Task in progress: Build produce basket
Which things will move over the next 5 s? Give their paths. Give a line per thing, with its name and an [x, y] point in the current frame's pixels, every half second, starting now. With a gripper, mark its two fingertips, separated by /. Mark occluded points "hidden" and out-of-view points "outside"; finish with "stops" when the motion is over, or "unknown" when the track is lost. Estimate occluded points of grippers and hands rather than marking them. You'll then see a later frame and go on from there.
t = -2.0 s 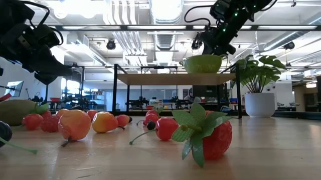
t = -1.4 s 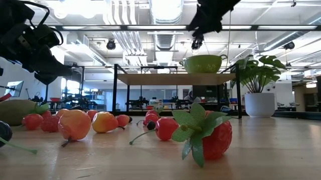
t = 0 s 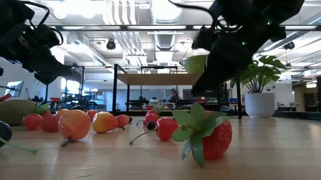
small dark berry: hidden hidden hidden hidden hidden [182, 78] [190, 42] [198, 37] [210, 52] hidden hidden
robot's right gripper: [192, 93]/[192, 95] [190, 117]/[190, 116] [186, 123]/[186, 122] [183, 126]/[184, 125] [184, 125]/[184, 124] [181, 78]/[181, 79] [187, 32]/[187, 34] [199, 39]/[200, 40] [208, 54]/[209, 55] [212, 59]/[213, 59] [211, 58]/[214, 59]

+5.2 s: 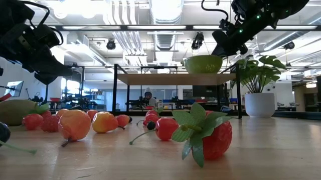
robot's right gripper: [210, 58]/[214, 59] [205, 33]/[207, 35] [203, 42]/[202, 43] [198, 79]/[197, 79] [184, 96]/[183, 96] [176, 102]/[176, 102] [174, 114]/[174, 113] [173, 127]/[175, 125] [172, 126]/[173, 125] [172, 126]/[173, 126] [171, 110]/[171, 110]

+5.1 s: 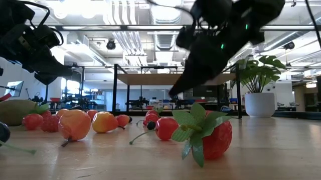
small dark berry: [172, 93] [190, 45] [212, 44] hidden hidden hidden hidden hidden hidden hidden hidden
robot's right gripper: [171, 94]/[171, 94] [189, 26]/[190, 26] [210, 46]/[211, 46] [210, 57]/[211, 57] [212, 62]/[215, 62] [211, 54]/[216, 55] [206, 44]/[210, 48] [209, 48]/[211, 50] [206, 11]/[206, 13] outside outside

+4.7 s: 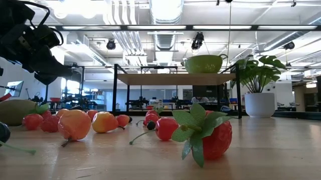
red cherry with green stem: [167, 129] [167, 129] [167, 129] [167, 129] [167, 129] [167, 129] [167, 129] [167, 129] [168, 129] [161, 129] [174, 105]
robot's right gripper: outside outside [244, 41]/[243, 42] [197, 55]/[184, 58] [180, 95]/[168, 92] [169, 107]/[161, 104] [171, 121]/[163, 116] [172, 128]/[163, 123] [169, 129]/[161, 127] [166, 143]/[161, 140] [171, 129]/[164, 127]

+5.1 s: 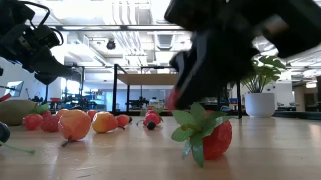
red cherry with green stem: [178, 99] [188, 37] [199, 34] [208, 50] hidden hidden hidden hidden hidden hidden hidden
robot's right gripper: [175, 106]/[170, 106] [186, 39]/[185, 41] [193, 34]/[195, 36] [205, 51]/[207, 52] [210, 56]/[214, 56] [209, 55]/[214, 56] [198, 38]/[200, 40] outside outside [195, 17]/[190, 18] [197, 44]/[162, 43]

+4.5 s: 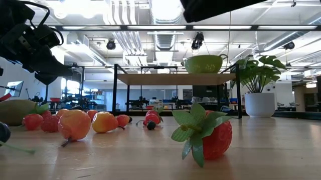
large strawberry with green leaves: [207, 134] [207, 134] [207, 134] [233, 136] [252, 121] [223, 39] [197, 7] [197, 18] [203, 35] [209, 52] hidden
robot's right gripper: [195, 17]/[190, 18] [197, 44]/[162, 43] [208, 109]/[175, 99] [199, 149]/[193, 145] [199, 140]/[199, 140] [188, 27]/[188, 27] outside [180, 9]/[180, 9] [190, 41]/[190, 41] [201, 55]/[201, 55] [202, 58]/[204, 58]

